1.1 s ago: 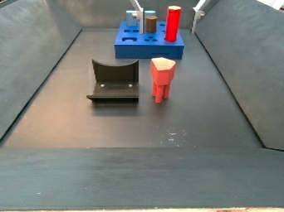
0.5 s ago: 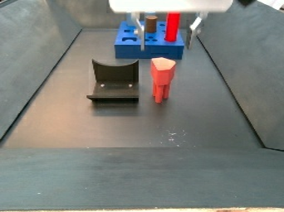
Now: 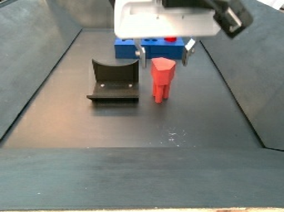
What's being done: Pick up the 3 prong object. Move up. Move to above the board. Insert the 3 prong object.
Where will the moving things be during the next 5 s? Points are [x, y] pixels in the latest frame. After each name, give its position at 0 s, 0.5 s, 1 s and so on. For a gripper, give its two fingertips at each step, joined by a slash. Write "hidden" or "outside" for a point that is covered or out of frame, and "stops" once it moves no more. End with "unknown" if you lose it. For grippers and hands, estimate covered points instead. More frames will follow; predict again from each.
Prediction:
red three-prong object: [162, 78] [162, 78] [164, 78] [165, 76] [167, 75] [164, 54] [161, 34] [156, 13] [154, 1] hidden hidden
robot gripper: [144, 67]/[184, 65] [147, 77]/[185, 74] [150, 81]/[185, 77] [153, 79]/[182, 76] [157, 78]/[180, 75] [152, 57]/[178, 55] [146, 36]/[175, 35] outside outside outside outside

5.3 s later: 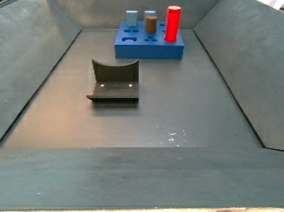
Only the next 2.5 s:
red three-prong object: hidden hidden [141, 0] [143, 5] [147, 14] [150, 21]

